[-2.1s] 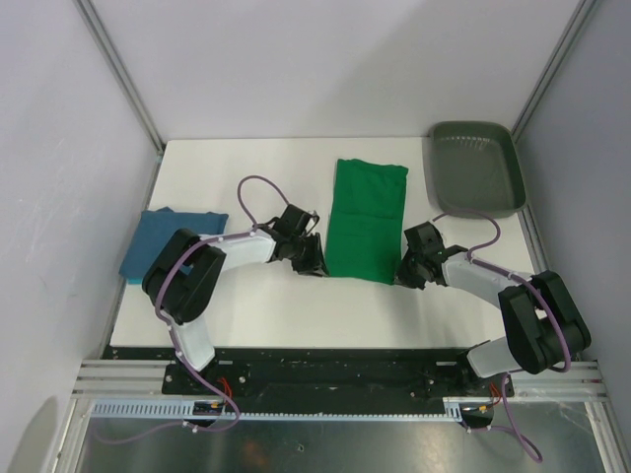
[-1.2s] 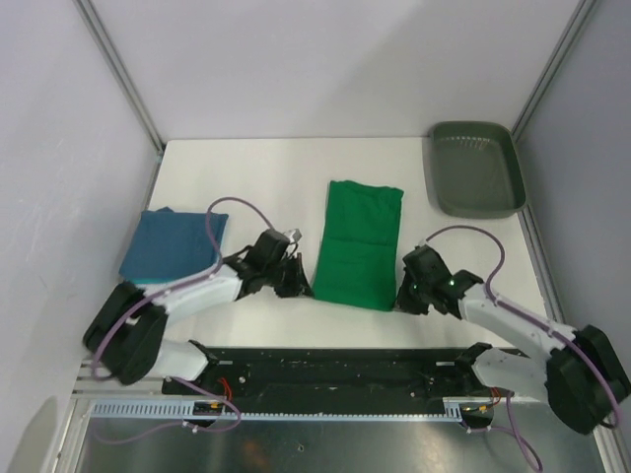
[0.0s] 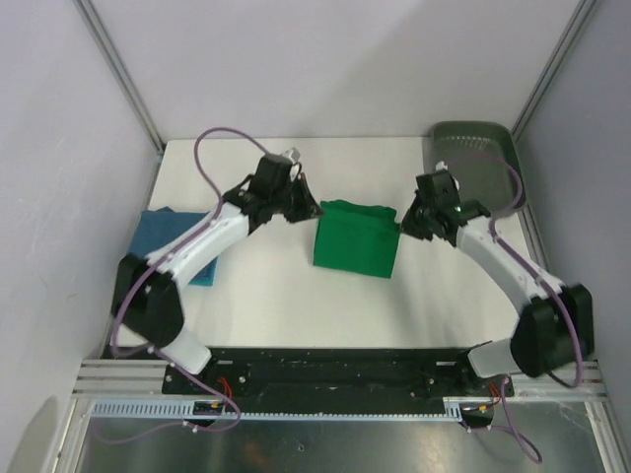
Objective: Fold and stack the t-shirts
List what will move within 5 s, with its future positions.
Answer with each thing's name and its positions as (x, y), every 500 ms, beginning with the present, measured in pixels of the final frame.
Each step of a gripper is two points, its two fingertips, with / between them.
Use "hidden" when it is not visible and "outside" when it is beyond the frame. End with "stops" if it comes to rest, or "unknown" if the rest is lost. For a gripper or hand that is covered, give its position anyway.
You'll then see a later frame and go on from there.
green t-shirt: (357, 239) (358, 231) (352, 247) (343, 273) (339, 266) stops
robot's left gripper: (322, 214)/(322, 214) (328, 209)/(328, 209) (320, 223)/(320, 223) (306, 245)/(306, 245) (289, 238)/(297, 234) (293, 228)/(293, 228) (293, 243)/(297, 242) (295, 242)/(300, 240) stops
robot's right gripper: (402, 230)/(402, 230) (395, 212)/(395, 212) (388, 226)/(388, 226) (387, 247)/(387, 247) (381, 211)/(395, 218) (360, 225)/(364, 226) (359, 230)/(368, 232) (360, 221)/(370, 222) (362, 223)/(369, 224) (366, 225)/(366, 225) (368, 226)/(369, 226)

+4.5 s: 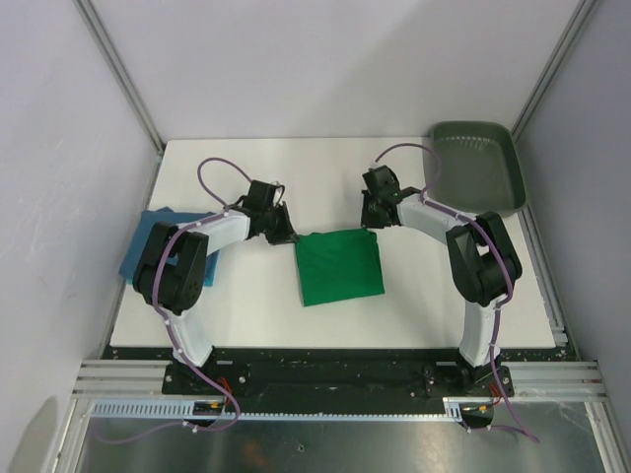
robot's left gripper: (298, 240)/(298, 240) (299, 240)/(299, 240) (299, 240)/(299, 240) (299, 240)/(299, 240) (301, 235)/(301, 235) (307, 235)/(307, 235) (305, 229)/(307, 228) (277, 217)/(290, 213) (219, 242)/(232, 238) (211, 260)/(222, 258) (208, 261)/(208, 261)
robot's right gripper: (366, 225)/(366, 225) (367, 226)/(370, 226) (363, 226)/(372, 228) (365, 229)/(365, 229) (369, 225)/(369, 225) (378, 224)/(378, 224) (379, 221)/(384, 221) (371, 217)/(390, 220) (371, 244)/(389, 247) stops

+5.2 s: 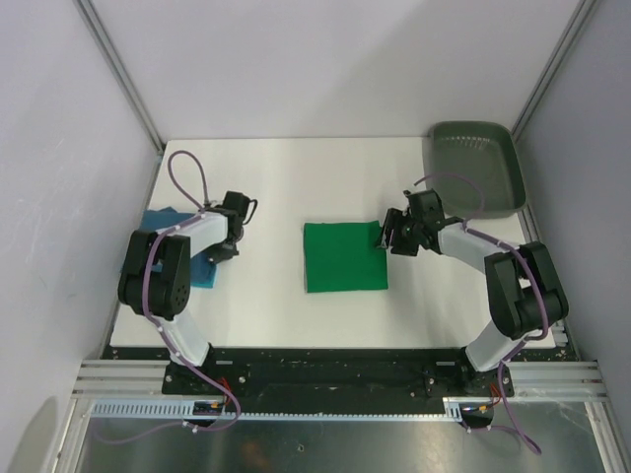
green t-shirt: (345, 257) (345, 257) (345, 257) (345, 257) (345, 257) (345, 257) (347, 256) (349, 255) (352, 252) (343, 241) (306, 231)
folded blue t-shirt stack: (175, 247) (225, 252) (246, 251) stops
robot's left gripper: (214, 261)/(214, 261) (265, 263)/(265, 263) (287, 260)/(291, 259) (302, 256)/(312, 255) (298, 276)/(313, 275) (301, 285)/(314, 284) (307, 290)/(314, 289) (315, 279)/(315, 279) (318, 267)/(318, 267) (310, 249)/(310, 249) (262, 231)/(262, 231)
robot's right gripper: (375, 246)/(391, 250) (378, 248)/(395, 253) (375, 234)/(392, 238) (371, 226)/(385, 230) (373, 231)/(374, 231) (373, 231)/(374, 231) (373, 231)/(374, 231) (375, 229)/(377, 229) (373, 224)/(374, 224) (370, 206)/(371, 207) (330, 196)/(331, 196)

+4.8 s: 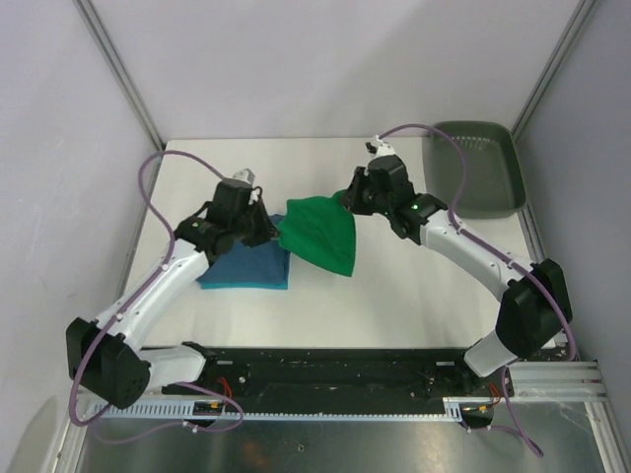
green t-shirt: (320, 233) (275, 229) (251, 232) (246, 236) (244, 243) (247, 245) (248, 246) (247, 248) (237, 249) (227, 250) (208, 254)
folded blue t-shirt stack: (246, 251) (246, 251) (246, 251) (246, 251) (246, 251) (246, 251) (246, 251) (245, 251) (236, 253) (226, 254) (207, 258)
robot's left gripper: (278, 233)/(278, 233) (231, 238)/(231, 238) (207, 240)/(207, 240) (201, 243)/(201, 243) (193, 271)/(203, 265) (185, 249)/(198, 240) (209, 254)/(213, 251) (222, 247)/(229, 243) (307, 239)/(315, 239) (291, 249)/(299, 248) (250, 254)/(258, 251)
robot's right gripper: (343, 199)/(344, 199) (294, 194)/(295, 194) (270, 198)/(271, 197) (268, 199)/(269, 199) (267, 211)/(278, 211) (303, 211)/(320, 214) (298, 216)/(314, 219) (320, 216)/(336, 220) (375, 209)/(391, 216) (386, 221)/(402, 228) (382, 222)/(398, 228)

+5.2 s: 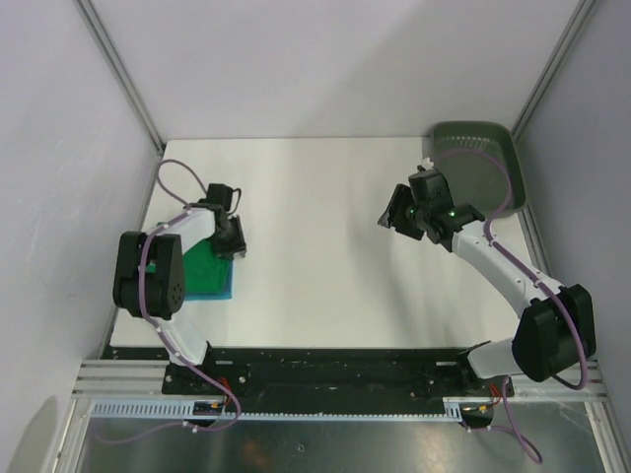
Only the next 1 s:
green t-shirt: (190, 258) (167, 265) (167, 265)
folded blue t-shirt stack: (190, 262) (168, 270) (168, 270)
robot's left gripper: (234, 258)/(242, 255) (224, 265)/(233, 262) (295, 246)/(319, 250)

